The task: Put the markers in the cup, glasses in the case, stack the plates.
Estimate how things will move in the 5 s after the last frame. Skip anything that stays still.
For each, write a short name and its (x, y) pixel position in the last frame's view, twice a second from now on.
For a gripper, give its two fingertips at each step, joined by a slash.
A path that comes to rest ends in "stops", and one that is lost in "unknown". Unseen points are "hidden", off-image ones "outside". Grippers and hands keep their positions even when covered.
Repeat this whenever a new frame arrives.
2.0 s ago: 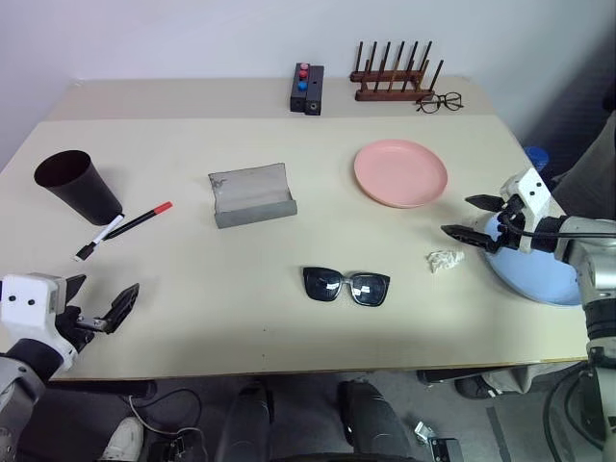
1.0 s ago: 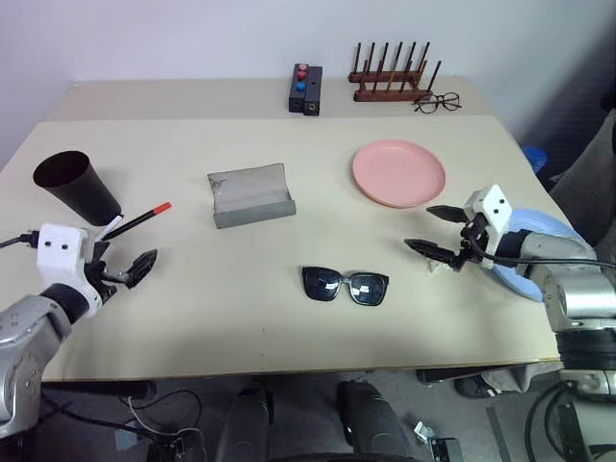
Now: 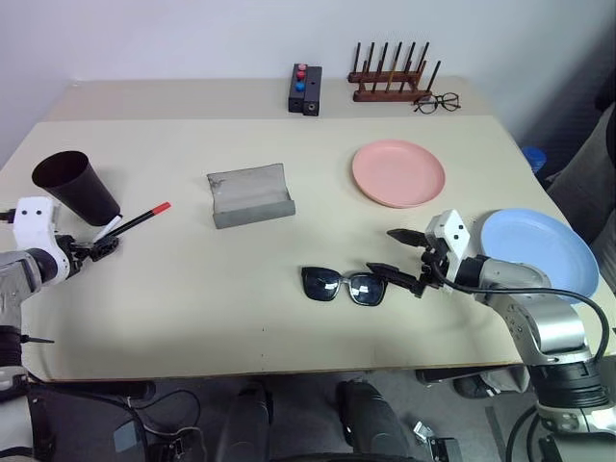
white marker with black cap: (98, 238) (104, 239) (108, 241) (110, 244) (131, 245) (128, 244) (115, 196) (76, 154) (41, 135) (25, 129) (38, 145)
black marker with red cap: (136, 221) (137, 222) (140, 222) (142, 222) (151, 223) stops
left gripper: (80, 234)/(118, 240) (93, 234)/(130, 248) (104, 240)/(139, 252) (111, 243)/(143, 254) (129, 252)/(134, 257) (125, 251)/(130, 256) (114, 208)/(120, 213) (77, 166)/(85, 170) (44, 148)/(53, 150) (30, 144)/(39, 143) (42, 159)/(52, 157)
right gripper: (386, 232)/(366, 264) (386, 232)/(365, 264) (383, 231)/(362, 264) (381, 229)/(361, 262) (381, 230)/(360, 262) (379, 229)/(359, 262) (334, 227)/(317, 269) (291, 208)/(275, 255) (270, 195)/(251, 243) (256, 183)/(233, 230) (255, 182)/(231, 228)

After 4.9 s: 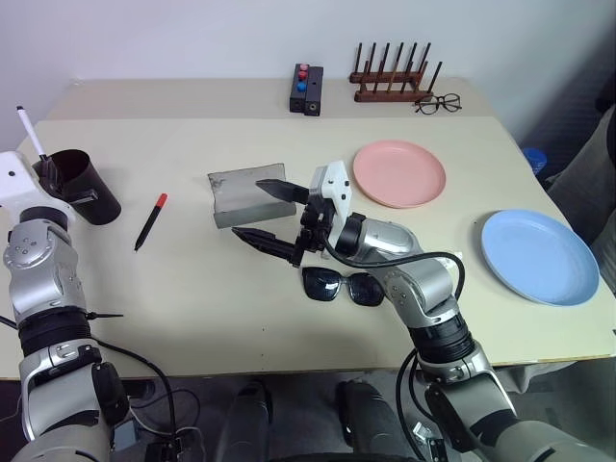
white marker with black cap: (38, 145) hidden hidden hidden (88, 193) hidden (88, 193) stops
black marker with red cap: (150, 222) (150, 222) (150, 222) (149, 223) (151, 222) (139, 166) (46, 111) (32, 125) (39, 140) (42, 145) (85, 187)
left gripper: (42, 158)/(50, 158) (40, 161)/(60, 151) (56, 118)/(104, 117) (123, 205)/(161, 210) (149, 222)/(162, 225) (137, 175)/(145, 176) (48, 123)/(57, 123) (35, 137)/(43, 136) (43, 152)/(51, 151) (44, 156)/(52, 155) (40, 162)/(66, 154)
right gripper: (255, 182)/(231, 228) (254, 183)/(231, 230) (255, 184)/(232, 231) (289, 203)/(275, 251) (289, 211)/(278, 262) (288, 210)/(277, 261) (266, 187)/(246, 238) (257, 180)/(234, 230) stops

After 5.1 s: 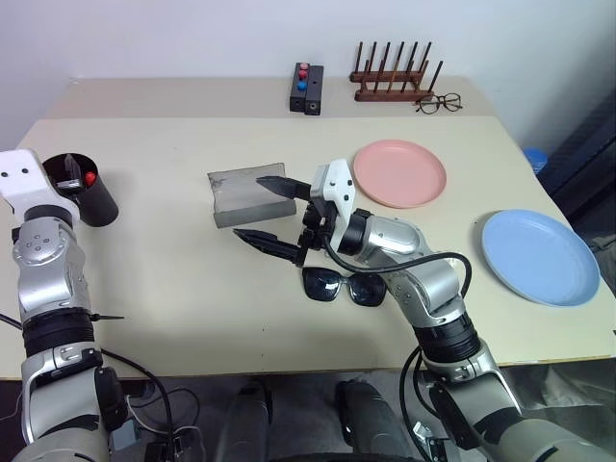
black marker with red cap: (95, 197) (73, 183) hidden (76, 184) stops
gray glasses case: (252, 195) (250, 195) (256, 195) (251, 197) (253, 209) (253, 245) (250, 272) stops
black sunglasses: (346, 286) (345, 286) (348, 287) (345, 287) (345, 287) (345, 287) (347, 286) (348, 279) (349, 273) (349, 268) (291, 248)
left gripper: (38, 164)/(69, 154) (21, 144)/(57, 138) (96, 135)/(140, 135) (228, 199)/(249, 225) (240, 226)/(251, 241) (232, 265)/(238, 276) (224, 293)/(231, 306) (233, 286)/(239, 300) (241, 279)/(246, 293) (246, 273)/(251, 288) (190, 264)/(199, 277)
right gripper: (256, 179)/(233, 230) (255, 179)/(232, 229) (282, 192)/(264, 242) (334, 232)/(327, 282) (357, 234)/(351, 284) (371, 222)/(358, 267) (359, 239)/(352, 284) (355, 246)/(351, 281) (351, 254)/(349, 278) (348, 256)/(348, 275) (303, 234)/(303, 257)

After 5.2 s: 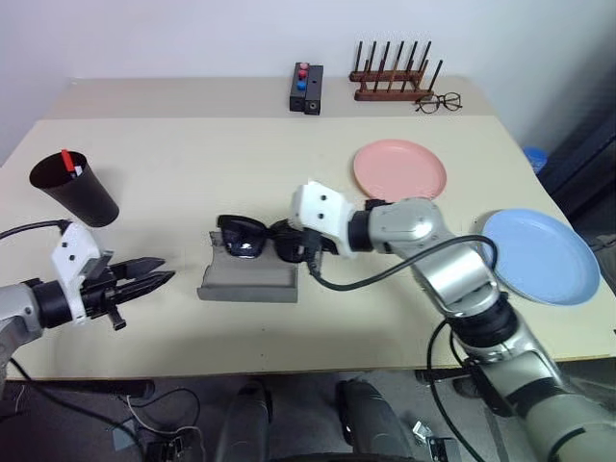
gray glasses case: (250, 269) (251, 270) (252, 271) (252, 272) (253, 272) (252, 274) (252, 281) stops
black sunglasses: (267, 240) (257, 251) (263, 263) (259, 269) (258, 270) (257, 271) hidden hidden hidden hidden hidden
pink plate: (399, 173) (398, 173) (397, 172) (398, 173) (398, 173) (397, 172) (399, 173) (399, 172) (399, 172) (447, 194) (506, 221)
left gripper: (166, 260)/(176, 272) (154, 268)/(164, 280) (153, 272)/(164, 285) (155, 250)/(163, 258) (193, 219)/(198, 222) (249, 216)/(254, 221) (248, 257)/(252, 263) (249, 255)/(253, 260) (256, 257)/(259, 261) (270, 250)/(274, 254) (287, 240)/(291, 244)
right gripper: (283, 224)/(283, 250) (269, 237)/(268, 261) (272, 251)/(270, 273) (271, 241)/(264, 271) (296, 230)/(288, 269) (339, 239)/(335, 278) (355, 239)/(350, 277) (381, 209)/(370, 239) (398, 197)/(391, 209) (448, 218)/(444, 227) (507, 246)/(504, 255)

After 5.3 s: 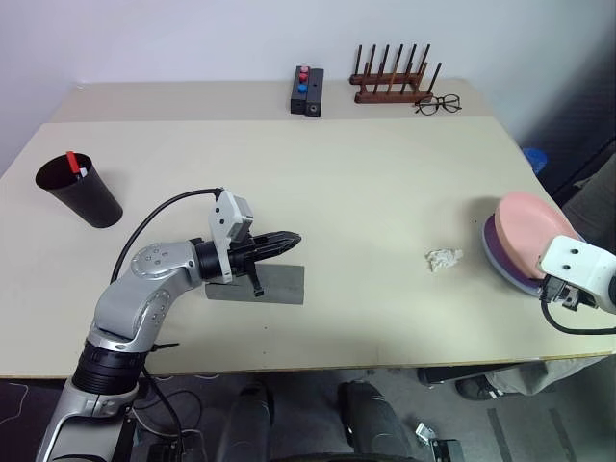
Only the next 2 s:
crumpled white tissue: (444, 260) (446, 261) (450, 257) (486, 250) (525, 256)
left gripper: (297, 234)/(301, 238) (285, 236)/(289, 239) (277, 240)/(281, 243) stops
right gripper: (543, 263)/(540, 271) (473, 249)/(466, 273) (452, 252)/(451, 260) (490, 240)/(484, 248) (529, 238)/(519, 247)

